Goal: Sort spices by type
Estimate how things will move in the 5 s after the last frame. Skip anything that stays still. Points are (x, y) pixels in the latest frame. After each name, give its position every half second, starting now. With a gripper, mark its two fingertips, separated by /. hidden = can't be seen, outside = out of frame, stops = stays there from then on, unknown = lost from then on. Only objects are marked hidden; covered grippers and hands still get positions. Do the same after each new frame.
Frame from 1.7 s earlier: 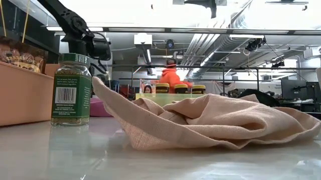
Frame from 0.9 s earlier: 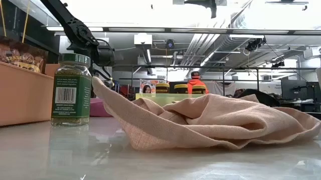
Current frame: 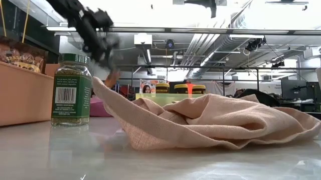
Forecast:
orange and brown snack packet: (111, 80) hidden hidden hidden hidden hidden hidden (160, 12) (159, 15) (159, 17) (144, 24)
robot's left gripper: (115, 69)/(115, 69) outside outside outside outside outside outside (150, 17)/(148, 3) (158, 20)/(157, 3) (156, 23)/(157, 13) (156, 18)/(156, 18)
robot's right gripper: outside outside outside outside outside outside outside (164, 8)/(164, 8) (161, 10)/(161, 10) (161, 12)/(161, 12) (161, 12)/(161, 14)

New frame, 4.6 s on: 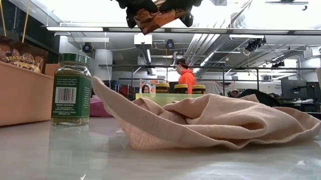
orange and brown snack packet: (159, 17) (140, 26) (116, 28) (81, 18) (65, 14) hidden hidden hidden hidden hidden hidden
robot's left gripper: (157, 21)/(157, 14) (150, 24)/(150, 24) (116, 28)/(116, 28) (84, 7)/(84, 7) outside outside outside outside outside outside outside
robot's right gripper: (161, 12)/(161, 12) (162, 11)/(162, 15) (181, 9)/(184, 19) (178, 13)/(183, 23) (171, 1)/(177, 16) outside outside outside outside outside outside

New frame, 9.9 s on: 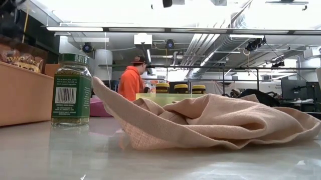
brown Trader Joe's pouch: (20, 70) (18, 72) (16, 74) (15, 75) hidden hidden hidden hidden hidden hidden hidden
green-lidded herb jar with barcode: (72, 90) (72, 90) (72, 90) (72, 90) (72, 90) (72, 90) (72, 90) (72, 90) (75, 79) (120, 43) (212, 26)
robot's left gripper: outside outside (42, 19)/(41, 18) (10, 64)/(10, 64) (57, 7)/(57, 7) outside outside outside outside outside outside
robot's right gripper: outside outside outside outside outside outside/(91, 11) (70, 15)/(85, 40) (69, 67)/(83, 77) (62, 84)/(77, 88) (108, 37)/(114, 44) (238, 19)/(238, 30)

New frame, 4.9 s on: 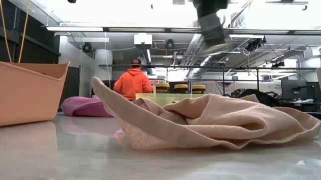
green-lidded herb jar with barcode: (212, 26) hidden (313, 73) (316, 74) (319, 75) hidden hidden hidden hidden hidden hidden
white plastic basket: (319, 90) (319, 90) (314, 93) (309, 95) stops
robot's right gripper: (198, 24)/(199, 31) outside outside/(319, 87) outside/(303, 84) outside/(302, 70) outside outside outside outside outside outside

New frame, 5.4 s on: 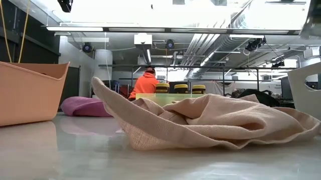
green-lidded glass spice jar: (313, 18) hidden (318, 80) (308, 84) stops
robot's right gripper: outside outside outside outside outside outside outside outside outside outside (304, 0)/(288, 23)

